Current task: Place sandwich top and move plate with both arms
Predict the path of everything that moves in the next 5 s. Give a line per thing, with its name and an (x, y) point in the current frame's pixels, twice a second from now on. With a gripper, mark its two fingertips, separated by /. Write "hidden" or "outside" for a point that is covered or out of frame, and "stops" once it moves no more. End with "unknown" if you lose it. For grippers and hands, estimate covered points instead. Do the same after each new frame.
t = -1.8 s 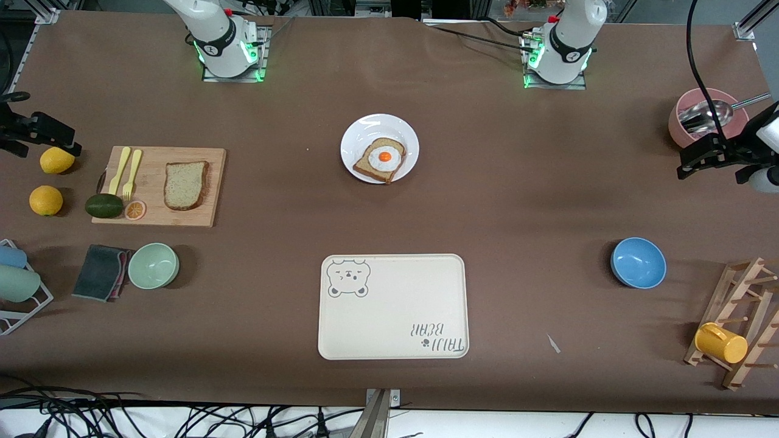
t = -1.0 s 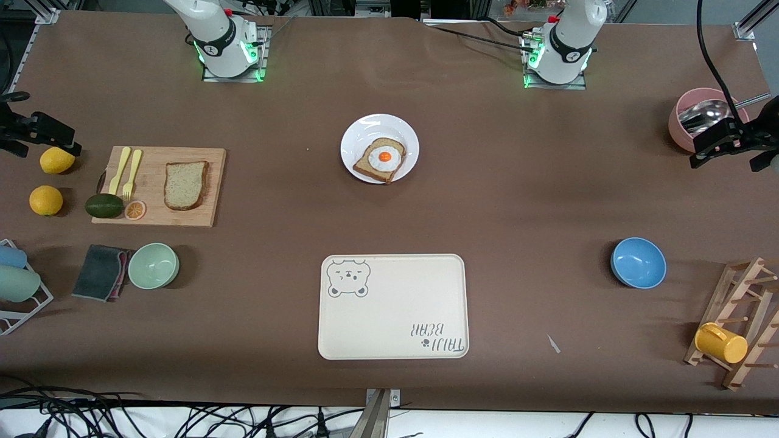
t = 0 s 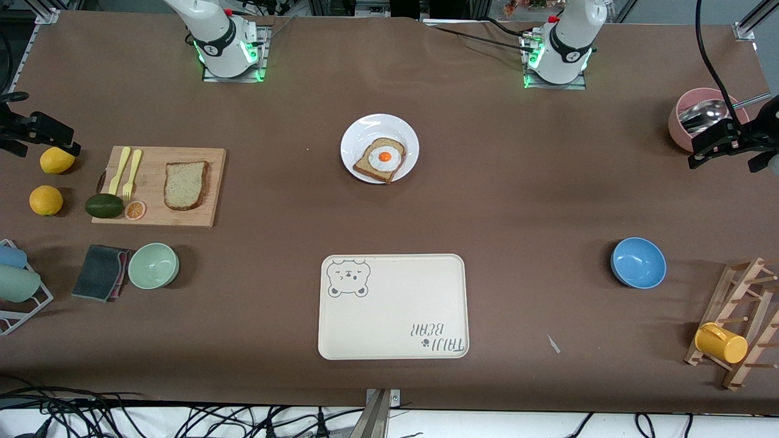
robot's right gripper: (27, 152)/(76, 151) (29, 151)/(78, 151) (40, 156)/(86, 156) (64, 184)/(106, 187) (110, 195)/(148, 203) (159, 197)/(187, 208) (180, 197)/(202, 208) (188, 198)/(204, 206) (191, 200)/(200, 204) (193, 201)/(195, 202) (200, 197)/(201, 197)

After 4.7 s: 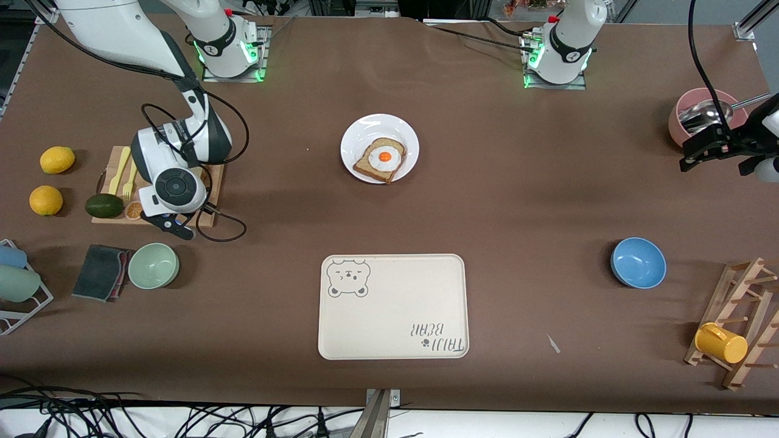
robot's left gripper: (683, 166)/(738, 170) (682, 166)/(737, 170) (681, 166)/(736, 170) (678, 165)/(732, 169) (674, 164)/(728, 169) (674, 164)/(728, 169) (674, 164)/(728, 169) (672, 167)/(725, 171) (656, 177)/(705, 182) (634, 182)/(675, 189) (592, 184)/(623, 188)
robot's right gripper: (191, 201)/(192, 202) (215, 190)/(217, 191) (279, 169)/(280, 170) (339, 159)/(340, 160) (375, 162)/(376, 163) (378, 158)/(380, 161) (374, 154)/(389, 175) (329, 169)/(349, 192) (230, 190)/(264, 210) (143, 205)/(185, 215) (80, 206)/(129, 209)

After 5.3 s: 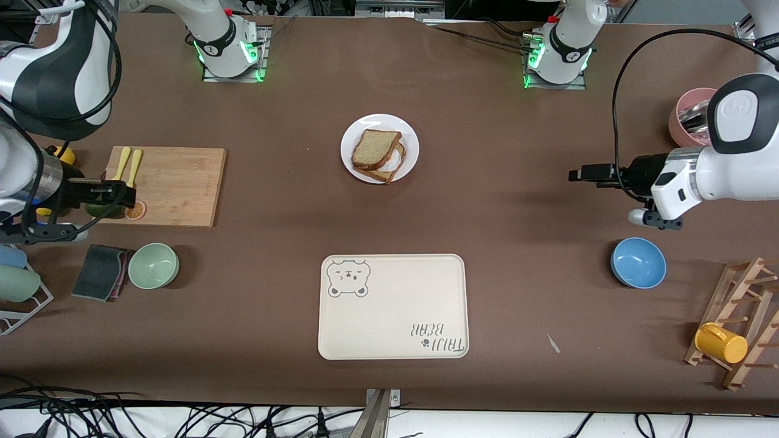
robot's left gripper: (570, 176)/(596, 182) (541, 169)/(559, 179) (516, 164)/(523, 175) (474, 174)/(482, 182) (444, 175)/(450, 184) (437, 165)/(444, 177) (422, 154)/(433, 167) (413, 148)/(425, 159) (409, 146)/(421, 157) (406, 144)/(418, 156) (404, 143)/(414, 154)
robot's right gripper: (79, 202)/(129, 203) (44, 189)/(93, 185) (34, 161)/(85, 157) (35, 154)/(87, 150) (39, 155)/(90, 150) stops

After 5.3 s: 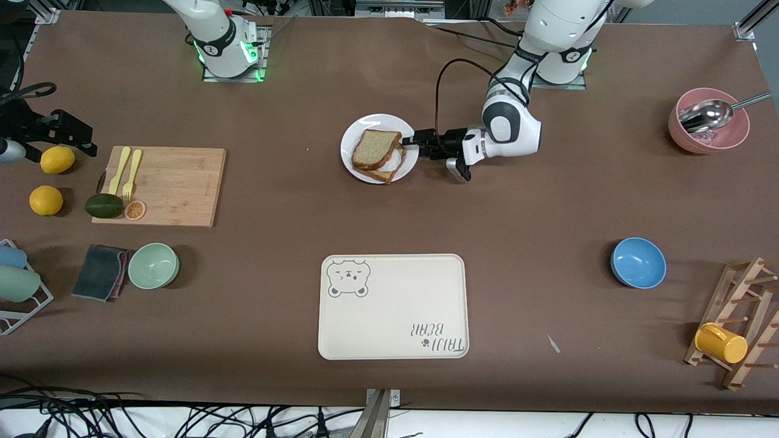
plain bread slice: (376, 150) (376, 150) (376, 150) (376, 150) (376, 150) (374, 150) (373, 151) (371, 156) (371, 162) (376, 180) (386, 204)
round white plate: (380, 148) (380, 148) (380, 148) (379, 148) (378, 149) (377, 149) (376, 150) (375, 155) (374, 162) (379, 180) (390, 203)
bread slice with fried egg: (381, 159) (381, 159) (381, 159) (381, 159) (381, 160) (380, 161) (379, 162) (377, 167) (377, 173) (383, 191) (394, 214)
robot's left gripper: (402, 142)/(412, 152) (402, 143)/(412, 152) (401, 143)/(409, 151) (401, 145)/(406, 150) (402, 147)/(405, 150) (404, 149)/(405, 149) (404, 149)/(404, 150) (403, 154)/(404, 155) (402, 161)/(402, 161) (407, 177)/(408, 177) (419, 197)/(420, 198)

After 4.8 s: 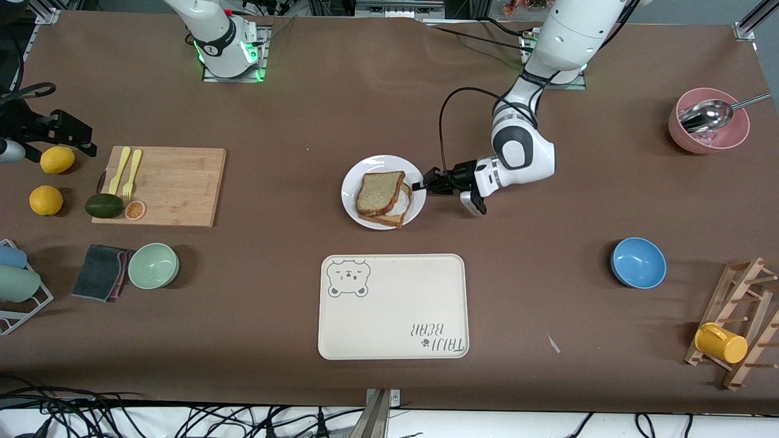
plain bread slice: (380, 193) (397, 222) (403, 249) (411, 276) (416, 298) (414, 308) (414, 315) stops
round white plate: (383, 192) (402, 220) (407, 246) (415, 270) (421, 292) (419, 302) (419, 309) stops
bread slice with fried egg: (387, 203) (406, 231) (412, 257) (420, 282) (425, 303) (423, 312) (423, 319) stops
robot's left gripper: (412, 188)/(413, 189) (431, 213)/(432, 213) (437, 236)/(438, 236) (448, 265)/(448, 265) (448, 278)/(448, 278) (444, 287)/(445, 287) (444, 294)/(444, 294) (447, 296)/(447, 296) (446, 297)/(449, 297) (449, 298)/(454, 298) (455, 299)/(464, 299)

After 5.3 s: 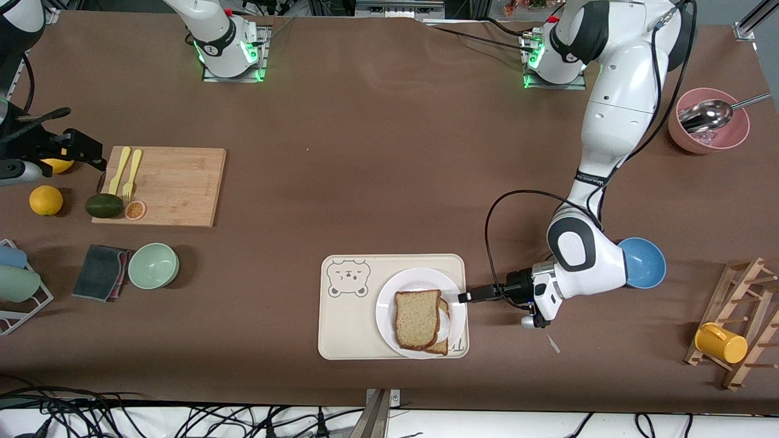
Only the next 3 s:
robot's left gripper: (458, 298)/(470, 299) (468, 293)/(485, 296) (497, 281)/(517, 287) (539, 276)/(567, 286) (586, 262)/(620, 274) (638, 232)/(681, 240) (667, 193)/(715, 198)
robot's right gripper: (52, 172)/(102, 166) (44, 170)/(95, 164) (40, 149)/(91, 144) (38, 140)/(89, 135) stops

